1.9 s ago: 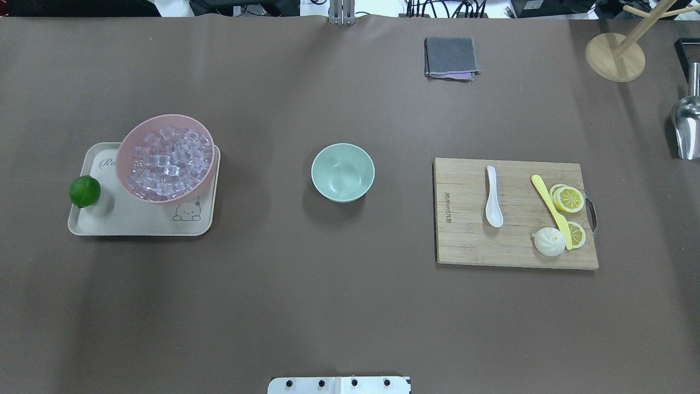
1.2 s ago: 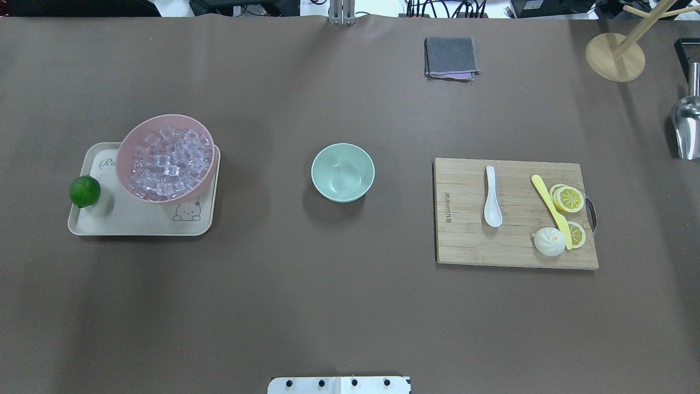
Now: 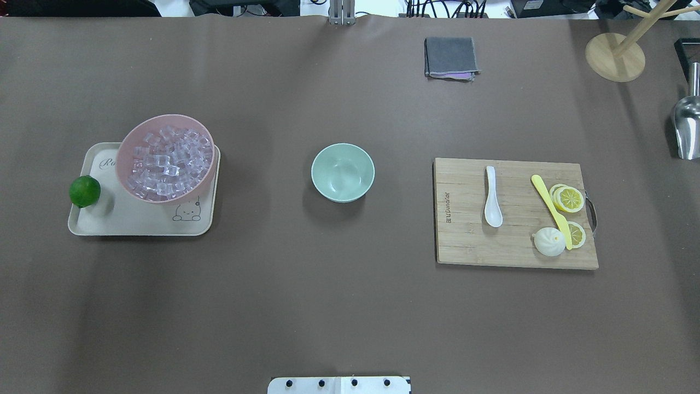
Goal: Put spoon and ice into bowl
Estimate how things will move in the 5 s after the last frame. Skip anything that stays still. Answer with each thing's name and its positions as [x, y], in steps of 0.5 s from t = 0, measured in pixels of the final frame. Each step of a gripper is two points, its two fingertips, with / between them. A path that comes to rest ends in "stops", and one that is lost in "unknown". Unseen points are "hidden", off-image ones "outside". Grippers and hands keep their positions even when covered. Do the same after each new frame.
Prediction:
robot's left gripper: outside outside outside outside outside [46, 101]/[91, 95] [91, 108]/[135, 103] [112, 115]/[155, 112] [119, 120]/[163, 118] stops
robot's right gripper: outside outside outside outside outside [626, 146]/[664, 151] [546, 159]/[585, 164] [504, 176]/[542, 177] [486, 184]/[518, 184] [481, 186]/[507, 185] [487, 186]/[494, 186]

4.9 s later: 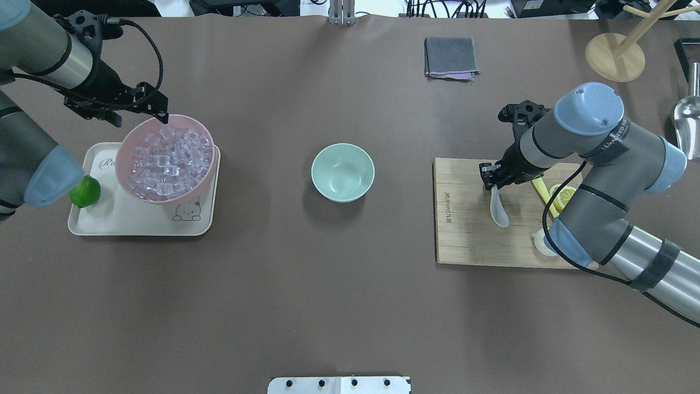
white ceramic spoon: [498, 202] [475, 190] [419, 170] [372, 161] [360, 159] [350, 168] stops
robot's left gripper: [121, 122]/[164, 119] [119, 121]/[163, 119] [126, 130]/[169, 131] [133, 140]/[174, 142] [140, 150]/[180, 153] [149, 161]/[186, 164] [155, 165]/[185, 168] [158, 167]/[181, 169] [161, 168]/[179, 170] [165, 168]/[177, 169] [168, 157]/[179, 158]
robot's right gripper: [488, 186]/[495, 186] [472, 175]/[479, 175] [421, 149]/[427, 152] [379, 140]/[385, 144] [370, 137]/[376, 141] [368, 134]/[382, 144] [394, 121]/[429, 141] [479, 109]/[517, 127] [558, 99]/[597, 113] [632, 97]/[672, 108] outside

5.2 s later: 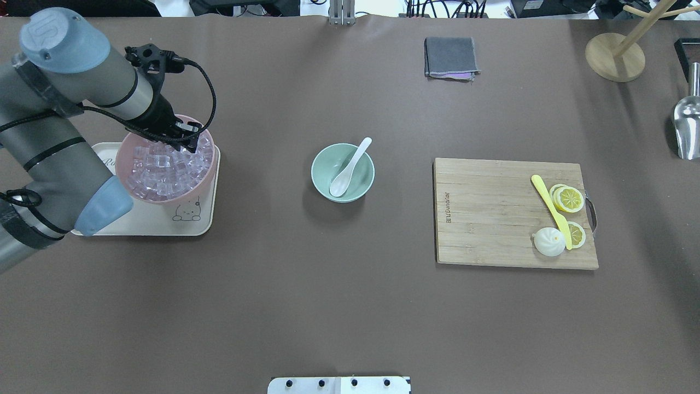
clear ice cube: [191, 146] [244, 140] [319, 157] [340, 188] stops
robot's left gripper: [180, 147]/[191, 149] [239, 137]/[250, 137] [311, 153]/[323, 154] [319, 161]/[348, 163] [199, 104]/[242, 113] [2, 81]/[46, 97] outside outside outside outside outside

